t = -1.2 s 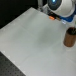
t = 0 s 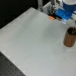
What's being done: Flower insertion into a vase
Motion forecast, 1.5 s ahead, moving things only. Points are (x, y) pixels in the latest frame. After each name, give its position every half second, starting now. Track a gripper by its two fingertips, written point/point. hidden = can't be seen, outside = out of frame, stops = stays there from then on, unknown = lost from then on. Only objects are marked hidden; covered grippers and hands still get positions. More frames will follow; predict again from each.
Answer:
gripper: (65, 15)/(75, 21) (65, 15)/(75, 22) (63, 14)/(74, 20) (62, 15)/(73, 20)

